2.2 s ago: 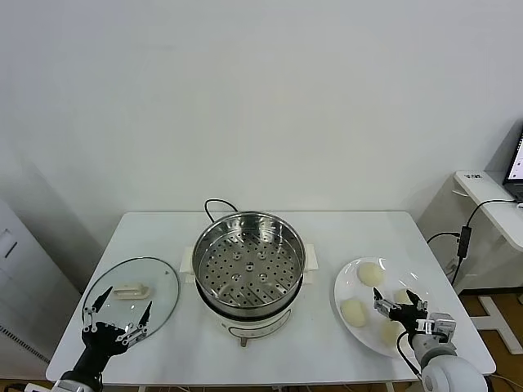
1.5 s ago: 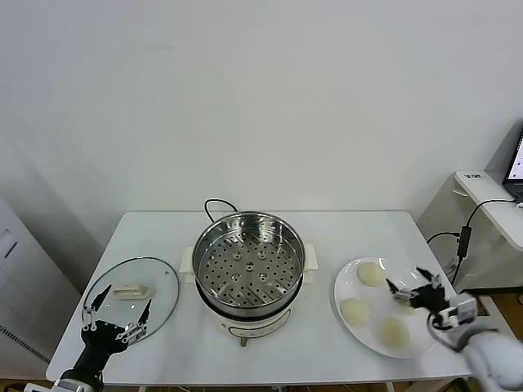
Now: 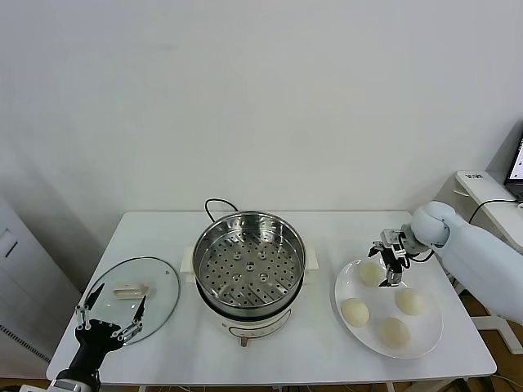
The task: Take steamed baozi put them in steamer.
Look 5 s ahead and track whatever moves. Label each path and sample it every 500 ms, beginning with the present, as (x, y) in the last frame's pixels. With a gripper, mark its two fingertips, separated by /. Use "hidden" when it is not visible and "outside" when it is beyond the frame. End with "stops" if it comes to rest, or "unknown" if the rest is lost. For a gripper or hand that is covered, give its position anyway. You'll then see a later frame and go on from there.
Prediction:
white baozi: (371, 274) (359, 254) (347, 234) (312, 214) (264, 231) (249, 245) stops
robot's left gripper: (106, 284)/(145, 296) (104, 284)/(143, 296) (100, 282)/(141, 294) (97, 280)/(138, 291) (91, 280)/(134, 291) (91, 279)/(133, 290) (92, 275)/(134, 286) (93, 270)/(135, 282) (94, 273)/(137, 284) stops
robot's right gripper: (369, 259)/(377, 287) (372, 266)/(376, 282) (355, 237)/(358, 244) (289, 209)/(295, 216) (249, 235)/(259, 239) (238, 243)/(255, 248) (245, 206)/(270, 226) (329, 215)/(342, 243) (352, 273)/(363, 303) (349, 295)/(360, 325) (352, 303)/(358, 320)

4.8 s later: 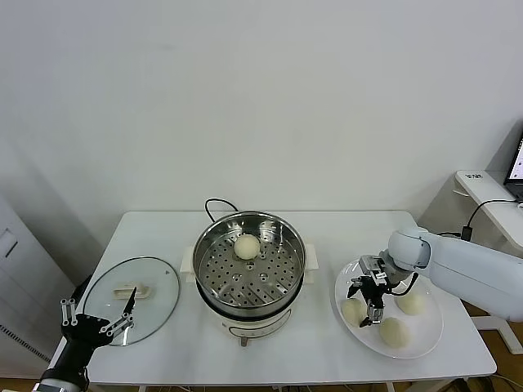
white baozi: (354, 312) (353, 304) (315, 257) (263, 252) (229, 267) (220, 270) stops
robot's right gripper: (350, 299)/(359, 324) (350, 285)/(354, 295) (308, 237)/(311, 248) (244, 256)/(246, 266) (221, 261)/(222, 278) (230, 242)/(232, 272) (313, 218)/(323, 247) (372, 272)/(387, 302) (384, 308)/(401, 339) (387, 318)/(403, 346) (386, 315)/(391, 326)

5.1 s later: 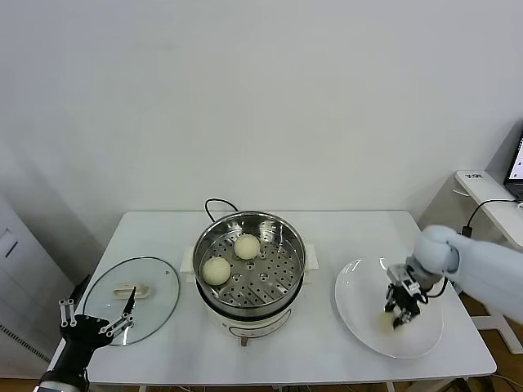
white baozi: (391, 321) (328, 281) (276, 253) (262, 278) (256, 288) stops
white baozi: (409, 301) (409, 301) (409, 301) (409, 301) (409, 301) (409, 301) (409, 301) (407, 297) (403, 293) (399, 288) (347, 233)
robot's right gripper: (383, 304)/(388, 314) (317, 226)/(324, 235) (258, 256)/(269, 261) (243, 283)/(256, 284) (237, 279)/(268, 281) (280, 211)/(304, 234) (369, 235)/(383, 263) (399, 275)/(410, 304) (404, 287)/(413, 314) (397, 287)/(401, 298) (330, 215)/(332, 225)

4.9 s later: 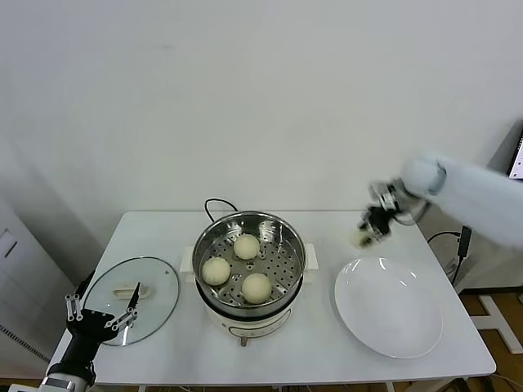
white baozi: (364, 237) (280, 216) (275, 247) (280, 258) stops
robot's left gripper: (96, 272)/(139, 283) (95, 272)/(137, 282) (93, 273)/(136, 282) (93, 273)/(136, 282) (93, 272)/(136, 282) (93, 269)/(136, 278) (92, 272)/(136, 279) (89, 274)/(133, 283) (104, 281)/(133, 300) (116, 288)/(130, 308) (118, 277)/(129, 297)
robot's right gripper: (348, 228)/(351, 238) (275, 218)/(278, 229) (273, 246)/(275, 257) (278, 250)/(282, 269) (272, 230)/(275, 258) (283, 163)/(267, 184) (362, 187)/(335, 192) (390, 252)/(361, 255) (421, 282)/(388, 281) (435, 296)/(400, 294) (451, 306)/(413, 303)

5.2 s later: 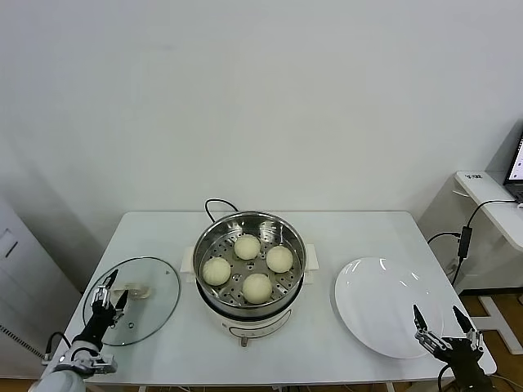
glass lid with white handle: (132, 301) (133, 299) (129, 296) (154, 279) (178, 262) (205, 249) (240, 255) (249, 258) stops
robot's left gripper: (118, 271)/(129, 291) (123, 262)/(131, 278) (126, 268)/(129, 272) (96, 244)/(97, 245) (141, 224)/(143, 226) (199, 217)/(199, 219) (235, 223)/(236, 225) (243, 228)/(243, 229) (244, 230)/(244, 231) (240, 229)/(244, 243) (219, 225)/(237, 251)
robot's right gripper: (453, 308)/(415, 305) (454, 311)/(416, 308) (450, 309)/(412, 306) (445, 305)/(408, 303) (449, 312)/(412, 312) (451, 320)/(414, 318) (450, 324)/(413, 323) (448, 326)/(411, 325) (445, 326)/(408, 325) (439, 325)/(403, 325) (427, 307)/(393, 307)

